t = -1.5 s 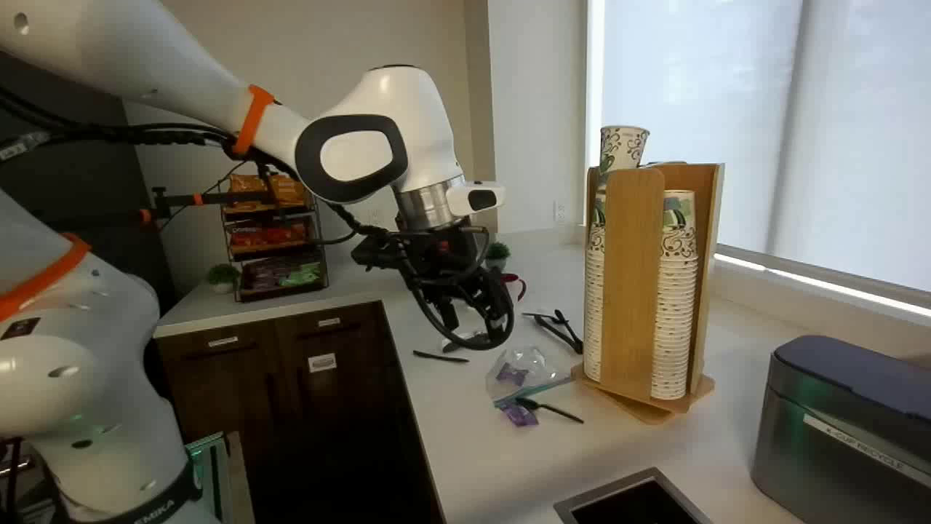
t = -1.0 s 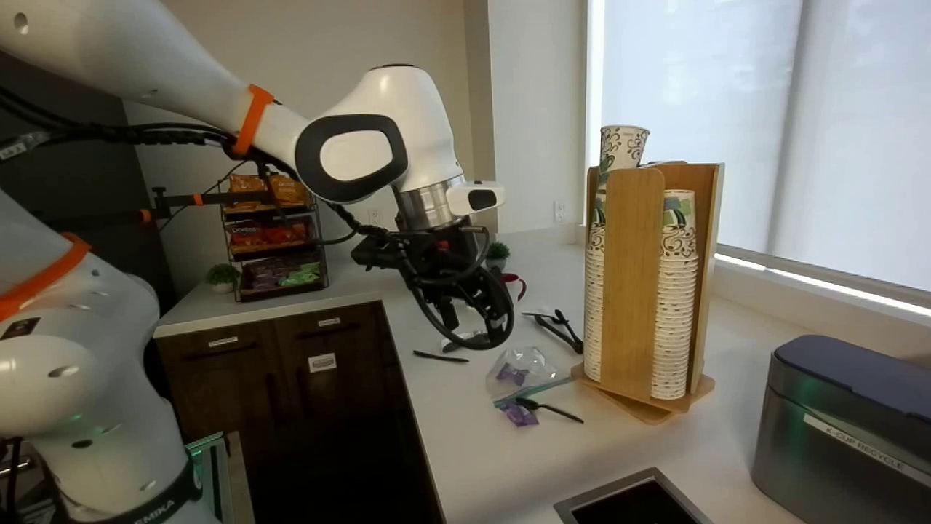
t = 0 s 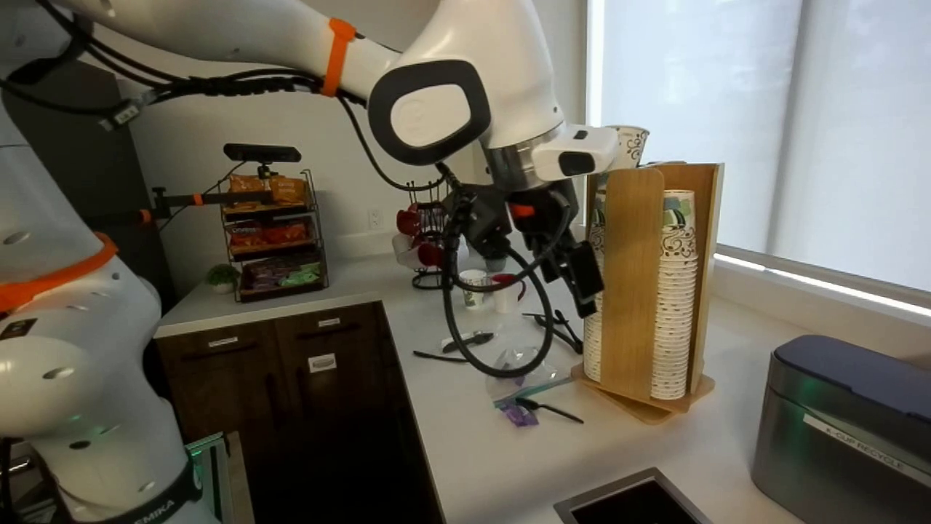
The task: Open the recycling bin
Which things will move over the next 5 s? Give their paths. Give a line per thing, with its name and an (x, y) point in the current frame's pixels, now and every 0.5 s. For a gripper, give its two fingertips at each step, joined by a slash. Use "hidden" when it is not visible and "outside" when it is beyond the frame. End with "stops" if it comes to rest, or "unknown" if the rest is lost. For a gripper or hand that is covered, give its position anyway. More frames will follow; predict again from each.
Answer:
gripper: (586, 314)/(552, 284) (682, 366)/(656, 318) (707, 376)/(688, 324) (716, 375)/(722, 316) (808, 398)/(823, 323) (798, 378)/(818, 307) (814, 380)/(835, 308) (822, 386)/(844, 313) (863, 378)/(878, 302) (896, 419)/(910, 338) (903, 425)/(915, 343)

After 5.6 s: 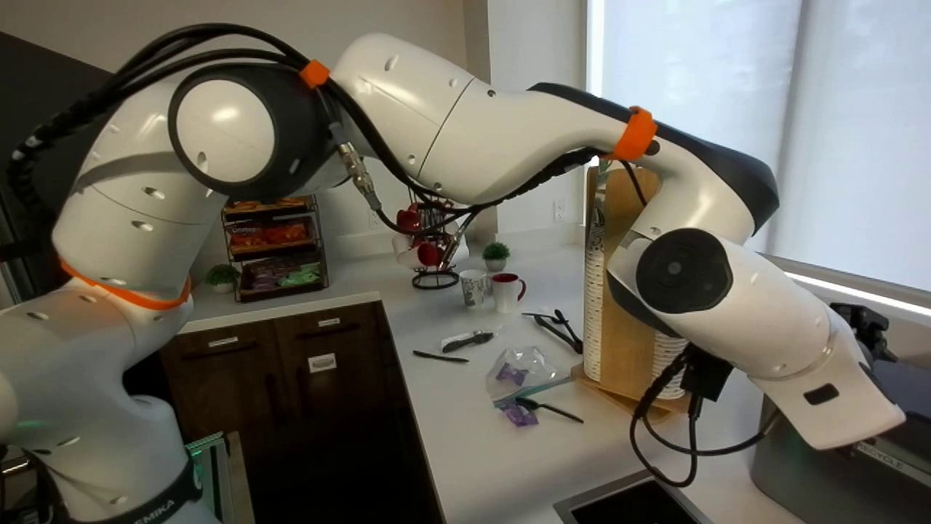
gripper: (862, 438)/(880, 363) (850, 431)/(868, 359) (849, 413)/(866, 342) (853, 411)/(873, 340) (855, 407)/(876, 337) (860, 400)/(884, 331) (868, 385)/(893, 315) (893, 281)/(906, 208) (913, 274)/(925, 198) (908, 457)/outside (885, 438)/(905, 363)

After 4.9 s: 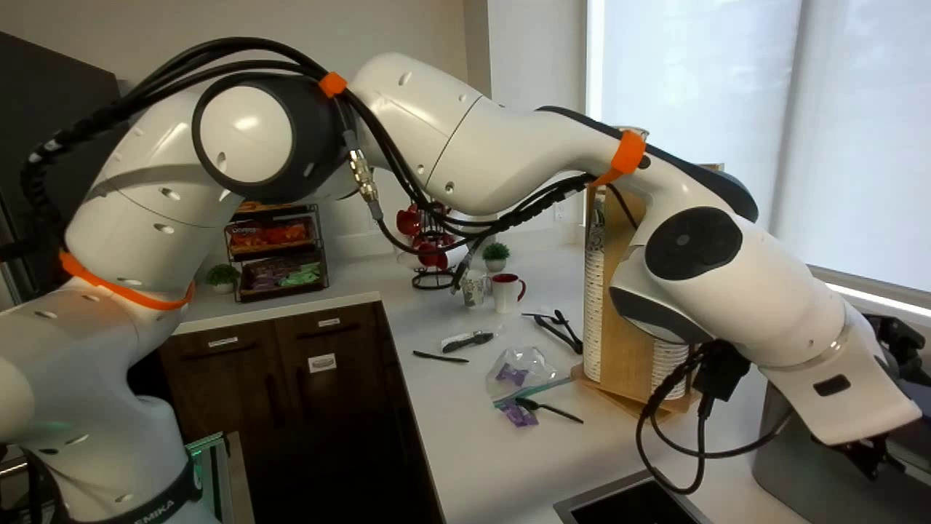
dark gray lidded recycling bin: (851, 429) (851, 429) (851, 429) (851, 429) (852, 422) (853, 415) (854, 408) stops
gripper: (893, 463)/(918, 386) (866, 401)/(879, 331) (868, 403)/(881, 332) (866, 406)/(886, 337) (882, 372)/(903, 302) (900, 313)/(916, 242) (904, 311)/(914, 243) (930, 304)/outside outside outside (906, 304)/(911, 241)

